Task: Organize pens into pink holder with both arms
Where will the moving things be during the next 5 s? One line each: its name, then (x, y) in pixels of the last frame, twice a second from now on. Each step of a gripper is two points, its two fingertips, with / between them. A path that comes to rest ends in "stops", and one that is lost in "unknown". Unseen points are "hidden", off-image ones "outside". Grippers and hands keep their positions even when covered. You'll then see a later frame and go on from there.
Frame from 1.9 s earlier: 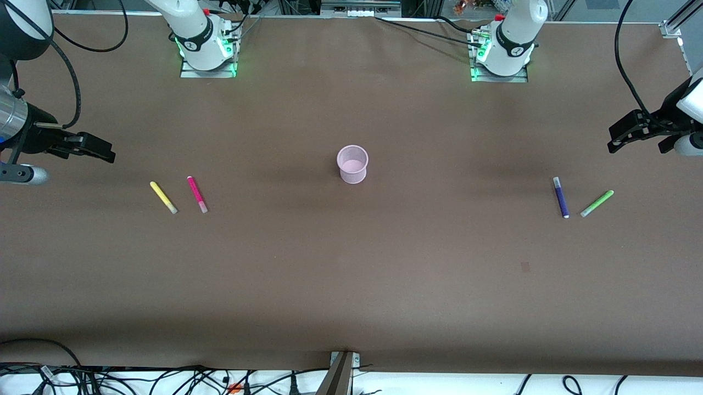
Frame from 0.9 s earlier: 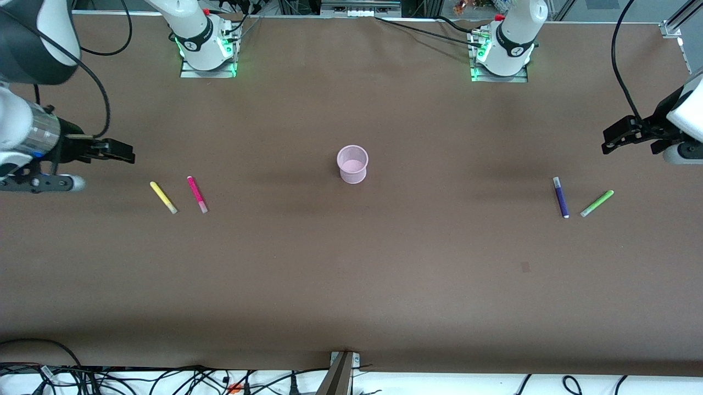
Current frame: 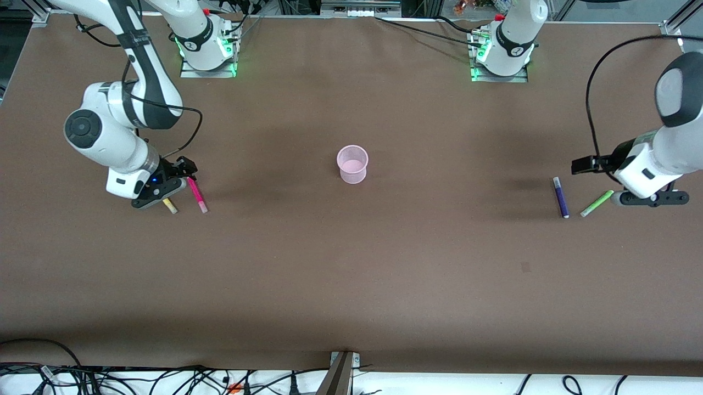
pink pen: (198, 194) (198, 194) (198, 194) (198, 194) (198, 194) (197, 195) (197, 195) (190, 197) (174, 193) (163, 194) (165, 194)
purple pen: (560, 198) (560, 198) (560, 198) (560, 198) (556, 190) (546, 173) (536, 156) (454, 159) (347, 156) (343, 160) (345, 162)
robot's left gripper: (575, 169)/(612, 168) (564, 196)/(597, 194) (548, 208)/(577, 209) (548, 210)/(573, 212) (559, 213)/(565, 213) (557, 202)/(563, 203) (536, 173)/(542, 176) (446, 166)/(450, 171) (334, 160)/(338, 167) (331, 163)/(333, 170) (322, 146)/(323, 152)
robot's right gripper: (164, 193)/(192, 179) (177, 194)/(196, 183) (182, 197)/(200, 187) (183, 195)/(198, 187) (183, 194)/(199, 185) (186, 191)/(198, 185) (189, 189)/(195, 186) (184, 190)/(189, 188) (165, 183)/(170, 180) (152, 183)/(158, 180) (156, 184)/(162, 180)

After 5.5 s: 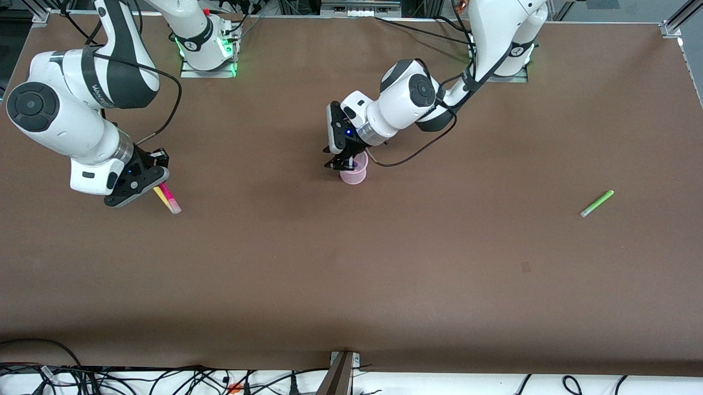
pink pen: (168, 194) (212, 187) (257, 180) (310, 171) (326, 149) (330, 153) (334, 157) (337, 158) (340, 158) (347, 162) (348, 162)
robot's left gripper: (326, 153)/(328, 166) (342, 116)/(350, 149) (417, 144)/(435, 174) (503, 186)/(531, 212) (540, 168)/(572, 193) (584, 163)/(627, 180) (587, 145)/(634, 147) (579, 138)/(624, 139) (577, 139)/(621, 141) (566, 149)/(609, 152) (569, 150)/(613, 153)
robot's right gripper: (155, 184)/(161, 180) (162, 178)/(168, 174) (236, 172)/(241, 167) (298, 171)/(300, 166) (315, 147)/(315, 143) (315, 157)/(315, 153) (324, 157)/(325, 154) (327, 156)/(328, 153) (330, 156)/(331, 152) (326, 161)/(331, 145) (238, 160)/(267, 139)

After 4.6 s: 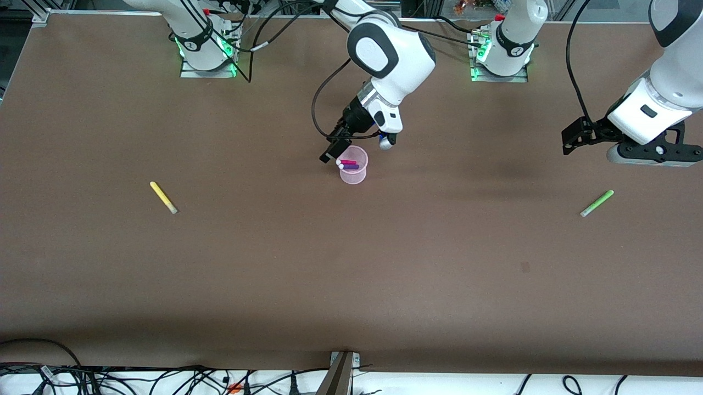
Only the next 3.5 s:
robot's right gripper: (323, 160)/(329, 143) (217, 161)/(251, 140) (109, 161)/(154, 143) (66, 175)/(108, 162) (76, 173)/(116, 169) (79, 174)/(116, 175) (84, 178)/(123, 180) (92, 176)/(131, 177)

